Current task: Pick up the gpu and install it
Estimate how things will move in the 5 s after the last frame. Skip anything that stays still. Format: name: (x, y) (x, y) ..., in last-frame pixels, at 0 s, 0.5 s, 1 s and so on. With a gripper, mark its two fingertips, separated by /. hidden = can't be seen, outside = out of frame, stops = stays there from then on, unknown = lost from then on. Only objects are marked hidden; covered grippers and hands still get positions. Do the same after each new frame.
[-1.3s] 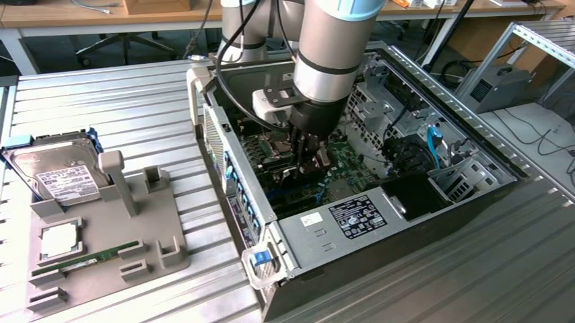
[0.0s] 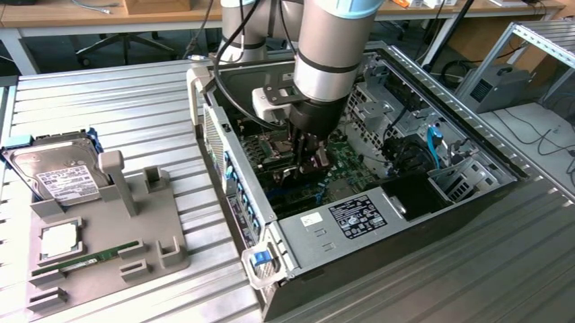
graphics card: (292, 175) (292, 174) (293, 173) (293, 172) (293, 171) (293, 170) (295, 166) (297, 162) stops
gripper: (300, 166)/(303, 173) (300, 165)/(303, 173) (301, 163)/(304, 171) (301, 162)/(304, 170) (300, 162)/(304, 170) (301, 161)/(304, 168) (302, 153)/(306, 161) (307, 152)/(311, 160) stops

